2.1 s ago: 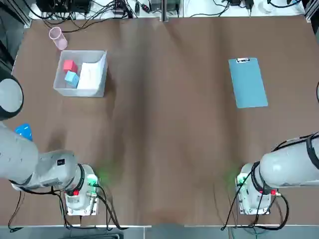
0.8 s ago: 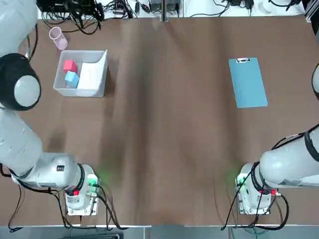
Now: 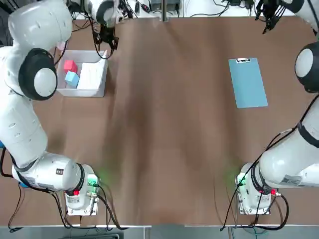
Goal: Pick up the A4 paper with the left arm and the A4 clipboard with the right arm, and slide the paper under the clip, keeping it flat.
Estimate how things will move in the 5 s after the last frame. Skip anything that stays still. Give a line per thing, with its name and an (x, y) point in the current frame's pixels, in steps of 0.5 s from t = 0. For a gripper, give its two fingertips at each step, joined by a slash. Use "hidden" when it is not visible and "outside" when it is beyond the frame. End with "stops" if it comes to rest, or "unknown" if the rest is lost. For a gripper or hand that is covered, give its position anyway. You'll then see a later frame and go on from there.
white A4 paper: (93, 74) (93, 74) (93, 74) (93, 74) (93, 74) (93, 74) (93, 69) (94, 65) (95, 58) (96, 53) (99, 52)
left gripper: (99, 50)/(112, 52) (99, 62)/(111, 65) (99, 67)/(109, 70) (101, 68)/(108, 70) (102, 69)/(107, 70) (103, 69)/(106, 70) (99, 60)/(102, 61) (95, 51)/(97, 51) (92, 41)/(94, 41) (91, 31)/(93, 32) (92, 29)/(94, 29)
right gripper: (256, 20)/(264, 34) (249, 36)/(255, 49) (245, 47)/(250, 59) (244, 50)/(248, 62) (243, 53)/(246, 64) (242, 56)/(245, 66) (242, 58)/(244, 65) (242, 60)/(244, 64) (242, 60)/(243, 63) (241, 60)/(242, 62) (238, 55)/(239, 57)

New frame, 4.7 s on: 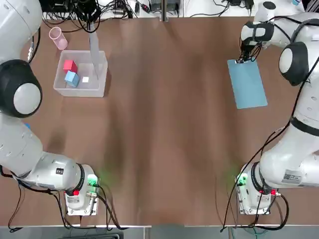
white A4 paper: (95, 51) (101, 53) (109, 48) (113, 40) (111, 38) (109, 41) (108, 42) (108, 42) (107, 43) (110, 40) (116, 37)
blue clipboard: (247, 83) (244, 74) (236, 64) (218, 59) (197, 61) (179, 69) (173, 78) (167, 84) (164, 81) stops
left gripper: (89, 28)/(91, 28) (94, 29)/(96, 30) (101, 27)/(103, 27) (104, 20)/(106, 20) (100, 16)/(102, 16) (97, 19)/(99, 19) (96, 20)/(98, 20) (96, 20)/(98, 20) (97, 21)/(99, 21) (100, 20)/(102, 20) (106, 17)/(108, 17)
right gripper: (240, 60)/(241, 63) (238, 51)/(239, 53) (231, 40)/(232, 42) (216, 34)/(217, 36) (198, 36)/(199, 39) (181, 44)/(181, 46) (174, 54)/(174, 56) (168, 60)/(168, 63) (165, 58)/(166, 64) (175, 41)/(177, 51) (190, 19)/(195, 33)

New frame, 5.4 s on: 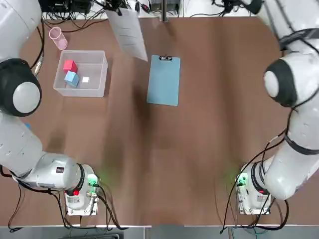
white A4 paper: (129, 34) (141, 48) (154, 62) (159, 58) (160, 57) (161, 65) (160, 66) (162, 62) (162, 57) (164, 53) (165, 52)
left gripper: (120, 15)/(122, 15) (134, 32)/(136, 31) (149, 48)/(151, 48) (154, 46)/(156, 45) (156, 46)/(158, 45) (158, 55)/(160, 54) (158, 56)/(160, 55) (159, 51)/(161, 50) (160, 47)/(162, 46) (162, 43)/(164, 42) (163, 43)/(165, 42)

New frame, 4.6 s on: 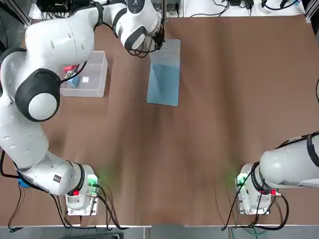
white A4 paper: (164, 53) (165, 52) (166, 53) (166, 58) (166, 63) (166, 65) (165, 66) (165, 68) (165, 69) (165, 70) (165, 73)
left gripper: (162, 43)/(164, 42) (163, 43)/(165, 42) (164, 44)/(166, 43) (164, 51)/(166, 51) (164, 59)/(166, 58) (163, 63)/(165, 63) (163, 67)/(165, 67) (162, 71)/(164, 71) (162, 74)/(164, 74) (162, 75)/(165, 75) (162, 77)/(165, 77)

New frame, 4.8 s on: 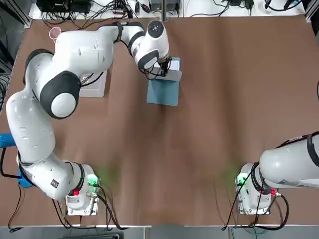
white A4 paper: (165, 71) (165, 76) (164, 80) (164, 83) stops
left gripper: (162, 76)/(165, 76) (162, 78)/(165, 78) (162, 80)/(165, 81) (162, 79)/(165, 80) (157, 70)/(161, 71) (138, 55)/(142, 56) (112, 40)/(116, 40) (85, 24)/(90, 24) outside outside outside

